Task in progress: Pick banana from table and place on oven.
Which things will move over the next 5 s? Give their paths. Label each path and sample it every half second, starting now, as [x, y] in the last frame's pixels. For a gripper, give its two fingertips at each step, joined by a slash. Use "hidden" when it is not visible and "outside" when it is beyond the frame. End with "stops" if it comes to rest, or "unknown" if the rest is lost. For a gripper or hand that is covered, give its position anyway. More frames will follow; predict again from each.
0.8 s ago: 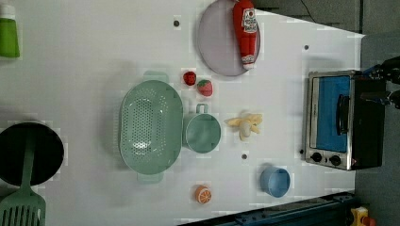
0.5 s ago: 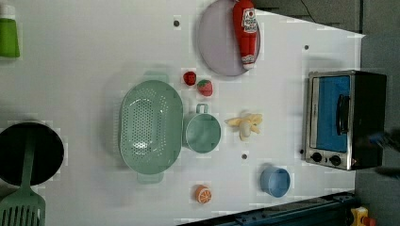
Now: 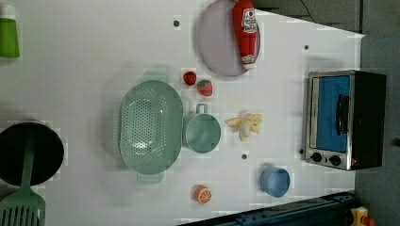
peeled toy banana: [245, 125] [245, 125] [245, 125] [245, 125] [245, 126] [266, 119] [297, 109] [340, 99] [389, 99] [386, 119] [380, 125]
black robot gripper: outside outside [267, 116]/[284, 136] [247, 112]/[262, 132] [237, 117]/[251, 132] [258, 113]/[271, 124] [289, 104]/[304, 114] [334, 94]/[348, 103] [386, 93]/[398, 101] [382, 115]/[396, 123] [376, 118]/[388, 129]

